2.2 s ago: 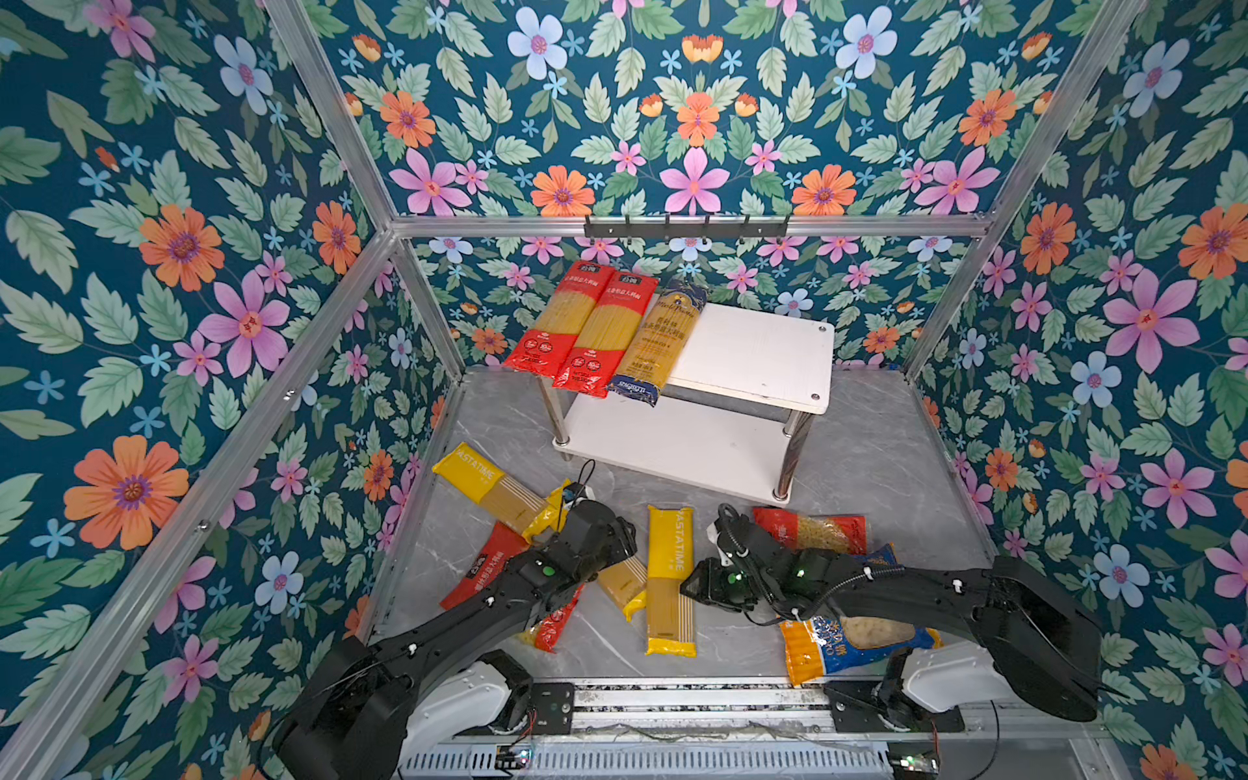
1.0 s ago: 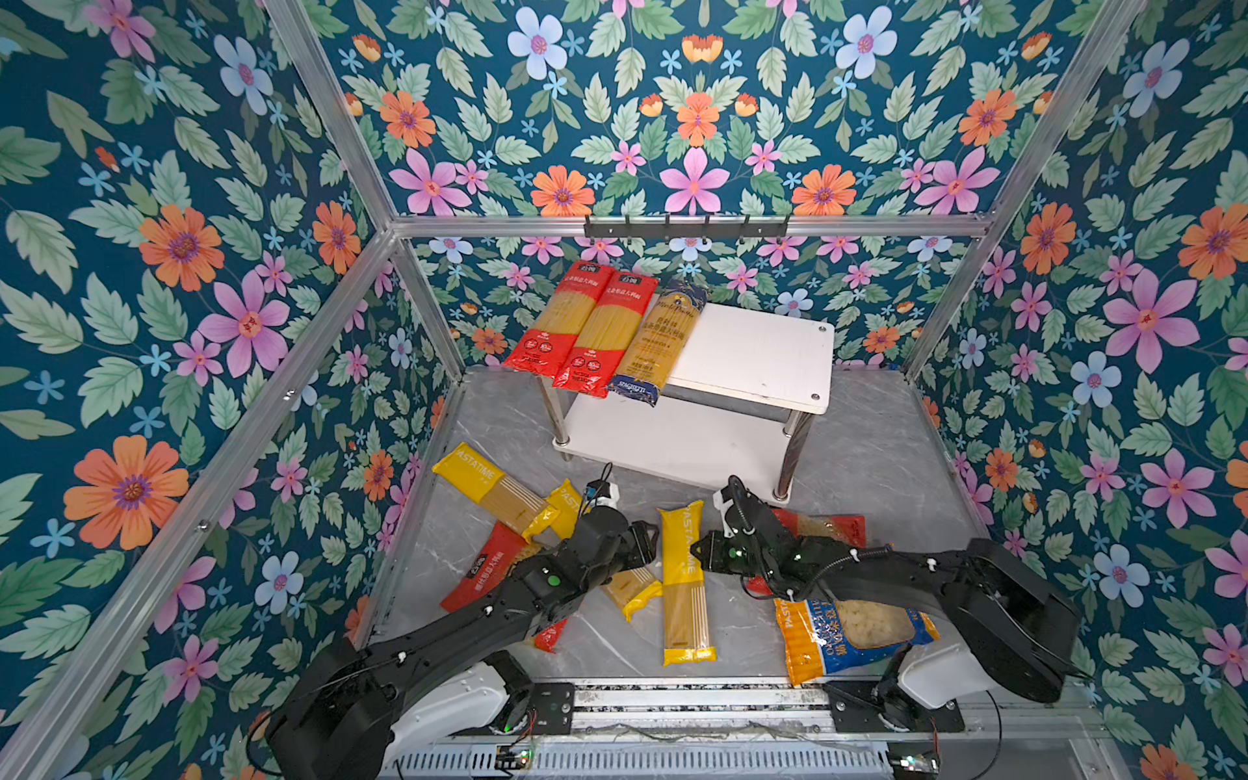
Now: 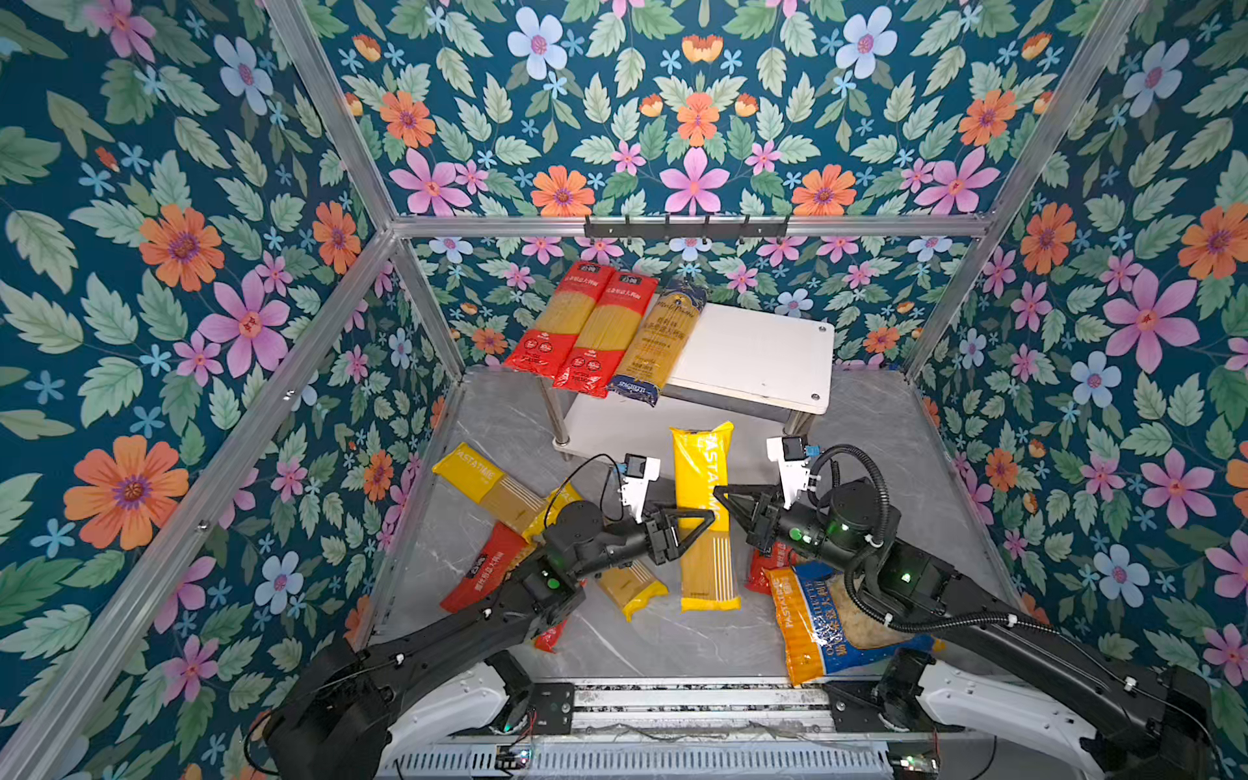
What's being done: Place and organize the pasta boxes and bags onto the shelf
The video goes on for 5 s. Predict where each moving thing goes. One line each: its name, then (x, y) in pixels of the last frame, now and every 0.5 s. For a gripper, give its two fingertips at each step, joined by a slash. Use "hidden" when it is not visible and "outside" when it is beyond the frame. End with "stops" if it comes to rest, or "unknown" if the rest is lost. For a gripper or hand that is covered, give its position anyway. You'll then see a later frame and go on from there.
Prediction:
yellow spaghetti bag: (706, 517) (709, 474) (709, 442) (712, 407) (727, 360) (721, 346) (713, 346) (711, 349) stops
robot's left gripper: (703, 510)/(714, 517) (712, 475)/(716, 477) (706, 419)/(709, 418) (701, 416)/(711, 412) (675, 443)/(689, 442) (651, 491)/(668, 488) (650, 494)/(668, 491) (651, 495)/(669, 492) (651, 494)/(669, 491) (646, 498)/(666, 495) (595, 522)/(620, 513)
robot's right gripper: (715, 490)/(716, 489) (734, 483)/(743, 477) (728, 509)/(735, 502) (727, 495)/(729, 494) (731, 431)/(733, 432) (715, 397)/(717, 402) (713, 375)/(716, 387) (698, 390)/(700, 396) (696, 392)/(700, 403) (671, 429)/(683, 440) (624, 524)/(646, 523)

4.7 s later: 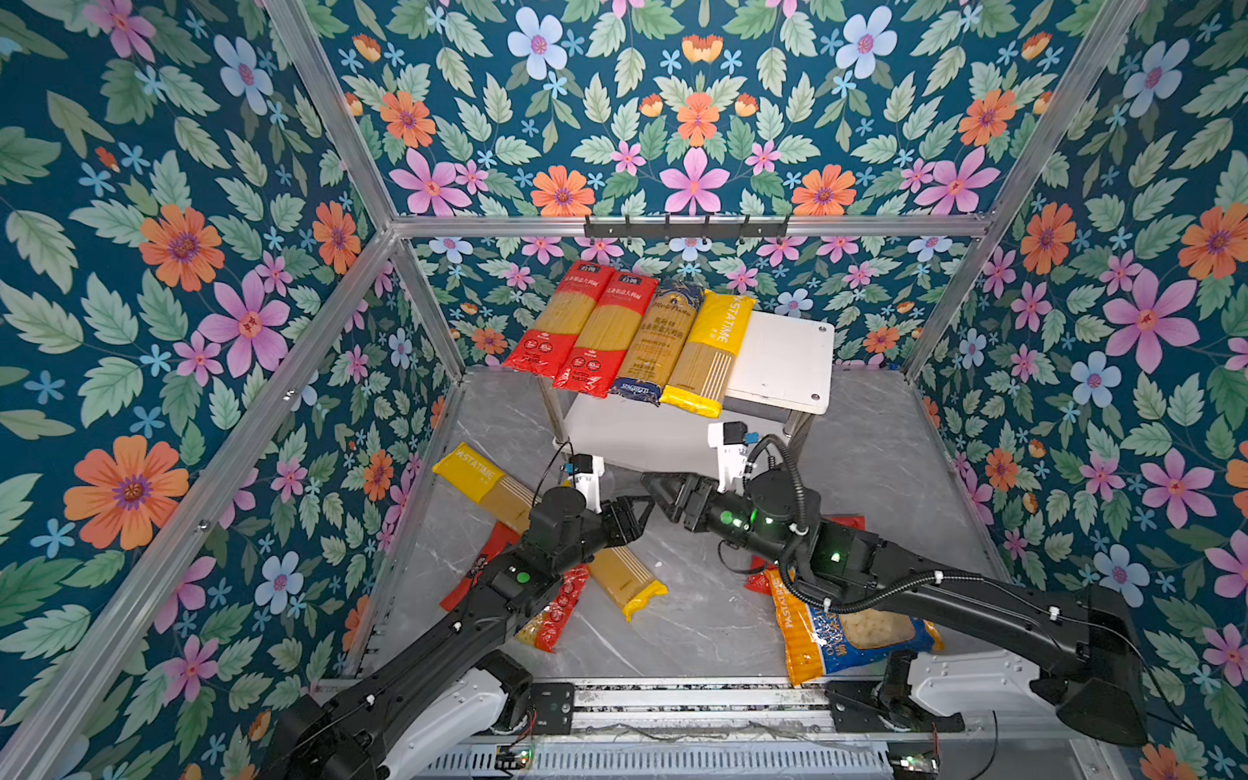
yellow spaghetti bag: (603, 550) (603, 550) (604, 550) (607, 549) (611, 548) (618, 551) (641, 561) (652, 567) (653, 570) (652, 576) (657, 564)
robot's left gripper: (631, 505)/(653, 500) (570, 540)/(598, 528) (566, 550)/(593, 537) (568, 553)/(594, 540) (573, 561)/(599, 548) (572, 553)/(597, 538) (592, 543)/(618, 530) (594, 560)/(620, 547) (609, 570)/(629, 560) (622, 564)/(636, 556) (605, 543)/(621, 535)
robot's right gripper: (645, 475)/(663, 478) (617, 544)/(641, 541) (615, 572)/(641, 564) (639, 577)/(661, 571) (655, 575)/(681, 569) (631, 564)/(649, 558) (680, 575)/(682, 575) (661, 561)/(682, 559) (650, 547)/(669, 546) (648, 551)/(650, 551) (648, 550)/(649, 549)

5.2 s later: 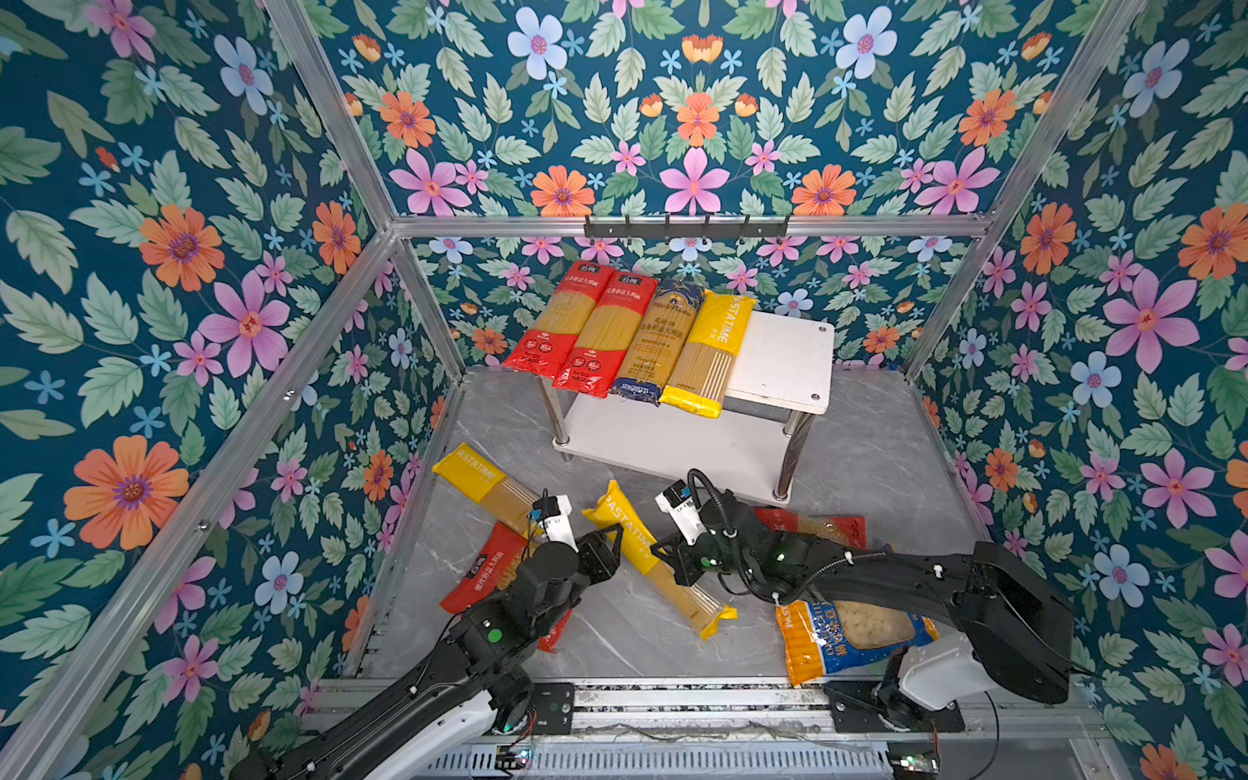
yellow spaghetti bag: (659, 558) (658, 523) (662, 491) (671, 466) (681, 452) (686, 435) (694, 417) (697, 416) (706, 388) (754, 353) (771, 347)
robot's left gripper: (607, 535)/(622, 529) (627, 527)/(645, 530) (640, 508)/(664, 524) (671, 480)/(693, 500) (689, 473)/(696, 482) (699, 460)/(703, 464) (708, 442)/(712, 444) (707, 440)/(712, 443) (688, 442)/(701, 451) (667, 482)/(680, 487) (665, 488)/(679, 492)
robot's right gripper: (652, 548)/(653, 547) (654, 517)/(655, 516) (670, 490)/(670, 488) (679, 465)/(679, 464) (692, 452)/(693, 451) (727, 444)/(734, 433) (730, 494)/(740, 479) (730, 489)/(731, 485) (745, 448)/(747, 446) (780, 402)/(783, 404) (766, 376)/(770, 389)

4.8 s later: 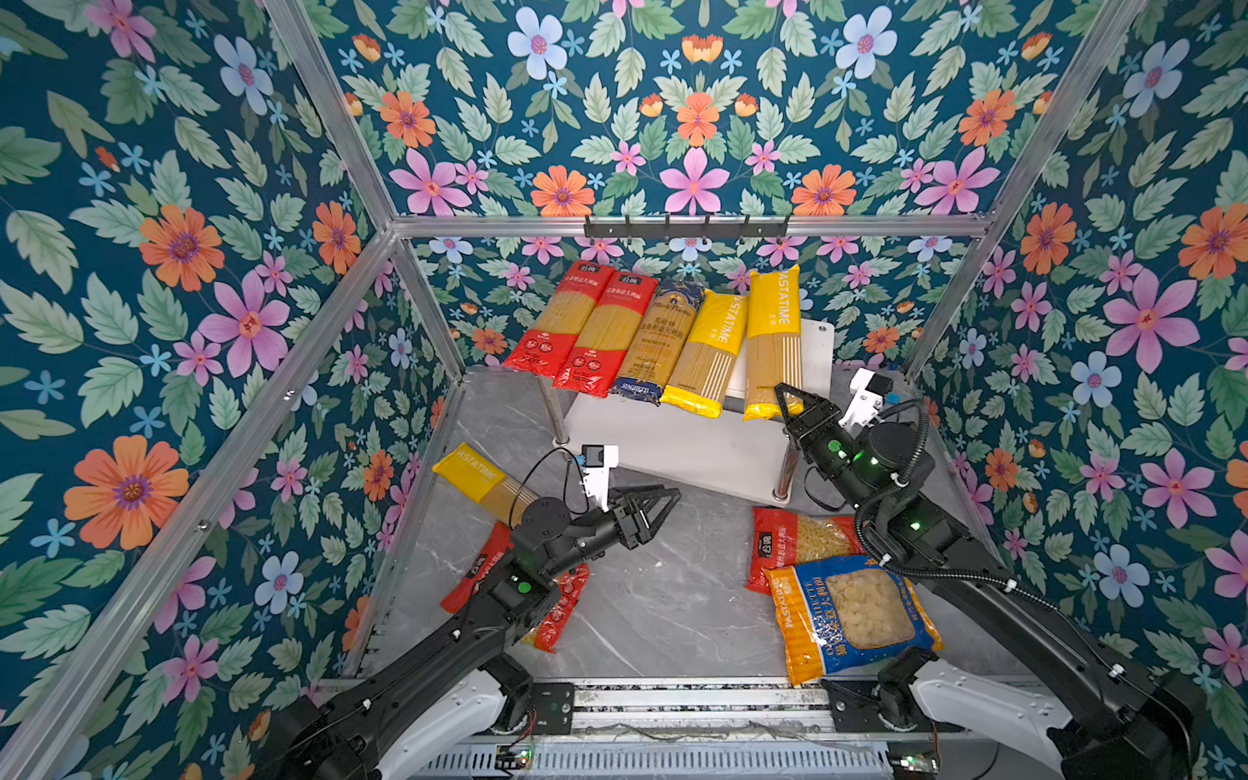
robot's left gripper: (665, 488)/(679, 492) (666, 489)/(681, 493) (666, 490)/(680, 495) (667, 491)/(682, 495) (669, 491)/(683, 494) (664, 498)/(681, 501) (665, 511)/(685, 513) (587, 526)/(614, 518) (511, 530)/(541, 510) (511, 510)/(536, 492) (537, 514)/(559, 498)
robot's right gripper: (778, 386)/(780, 391) (778, 385)/(783, 400) (768, 395)/(770, 400) (761, 402)/(762, 404) (761, 400)/(767, 413) (761, 440)/(775, 453) (698, 511)/(719, 509) (646, 543)/(667, 536) (614, 547)/(633, 540) (626, 550)/(645, 543) (628, 547)/(647, 540)

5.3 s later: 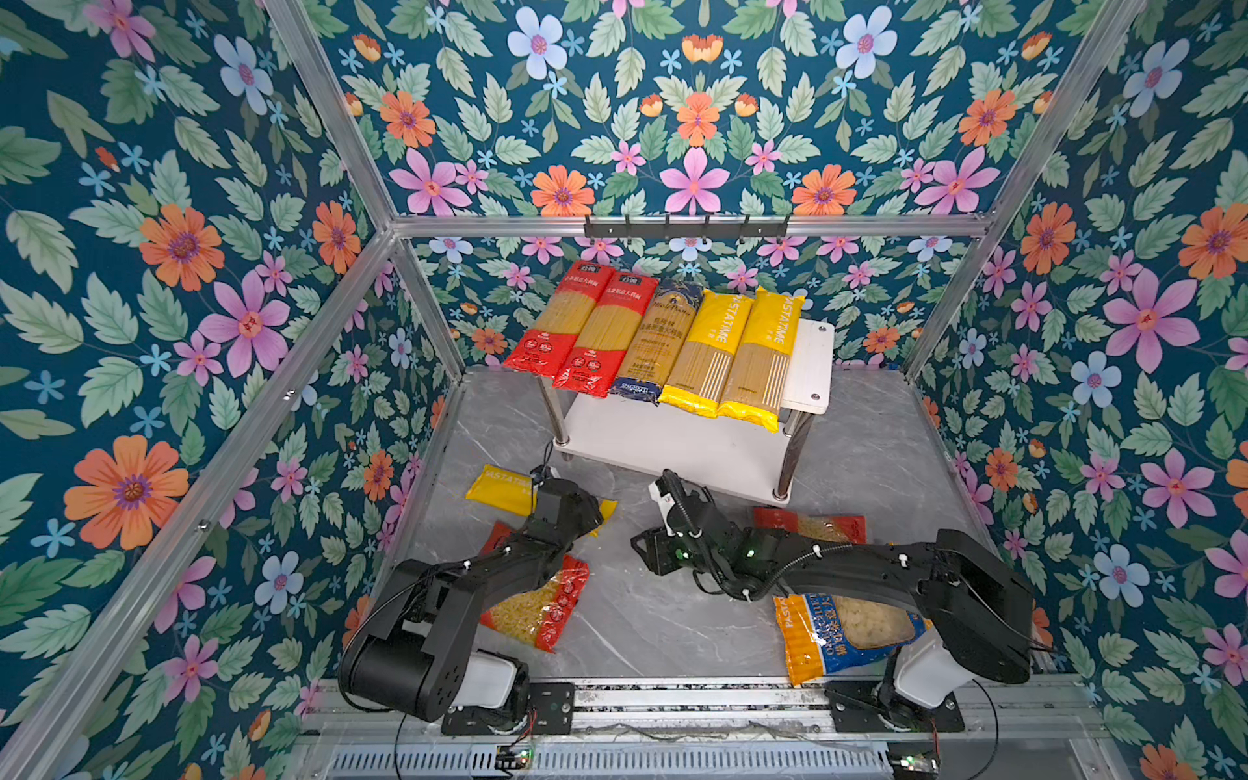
yellow spaghetti bag: (540, 499) (597, 527) (624, 542) (626, 546) (627, 551) (628, 552) (631, 553) (647, 558) (665, 551) stops
robot's left gripper: (573, 517)/(596, 505) (635, 548)/(658, 540) (616, 568)/(642, 558) (598, 576)/(622, 563) (610, 570)/(633, 558) (605, 572)/(622, 563) (612, 569)/(619, 565) (620, 571)/(632, 565) (620, 545)/(637, 538) (620, 553)/(636, 547) (619, 572)/(635, 565)
robot's right gripper: (634, 541)/(654, 535) (668, 526)/(687, 523) (661, 532)/(683, 529) (661, 560)/(680, 558) (656, 582)/(672, 581) (644, 546)/(663, 548) (633, 544)/(640, 544) (650, 547)/(651, 547) (665, 529)/(665, 528) (673, 549)/(674, 549) (679, 537)/(699, 533)

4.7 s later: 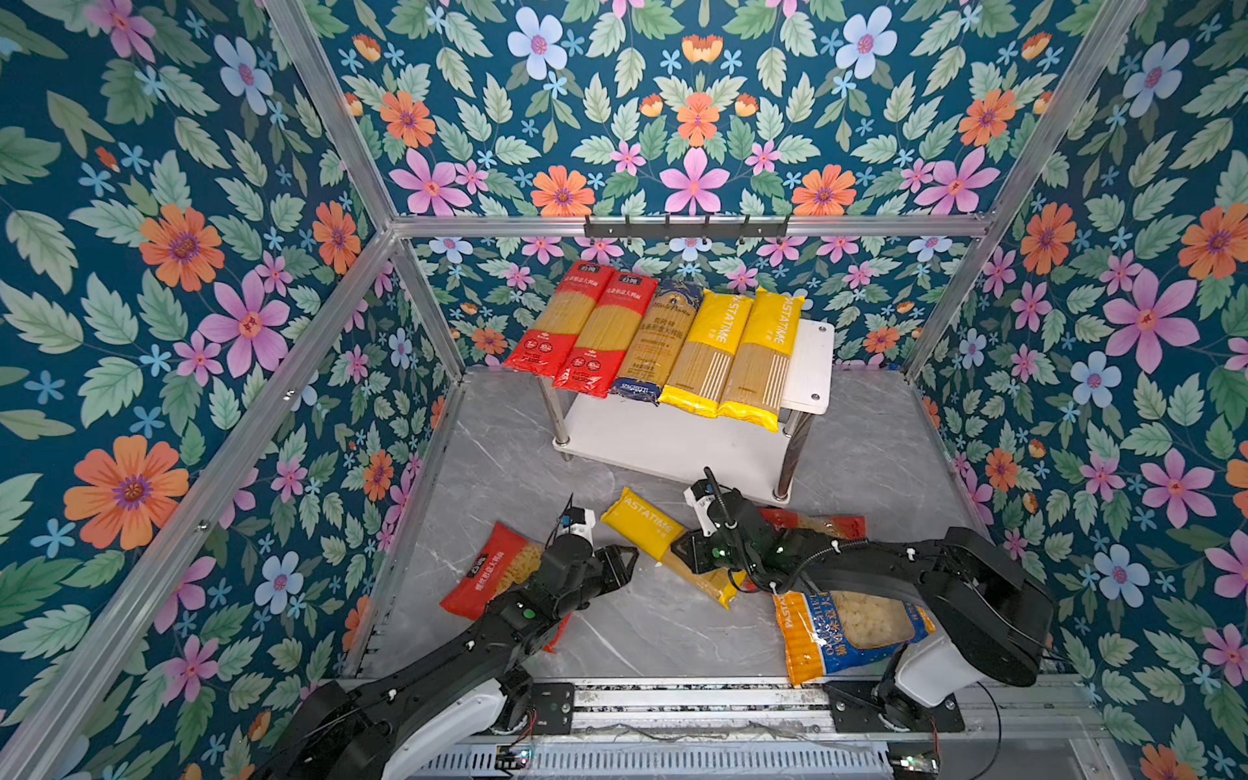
yellow spaghetti bag: (675, 546) (664, 563) (653, 579) (653, 579) (659, 583) (675, 556) (685, 534) (683, 513) (686, 506) (689, 493) (682, 461)
robot's left gripper: (620, 559)/(636, 552) (619, 572)/(636, 565) (617, 575)/(634, 567) (624, 573)/(636, 567) (628, 567)/(638, 563) (620, 544)/(640, 540) (646, 542)/(666, 548) (668, 524)/(684, 538) (689, 517)/(695, 528) (695, 510)/(700, 517) (693, 483)/(698, 487)
robot's right gripper: (673, 547)/(682, 544) (682, 545)/(702, 542) (662, 583)/(683, 581) (652, 549)/(667, 553) (662, 552)/(664, 552) (669, 531)/(671, 530) (680, 520)/(681, 518) (683, 506)/(684, 504) (687, 494)/(688, 492) (699, 483)/(702, 477) (707, 505)/(723, 483)

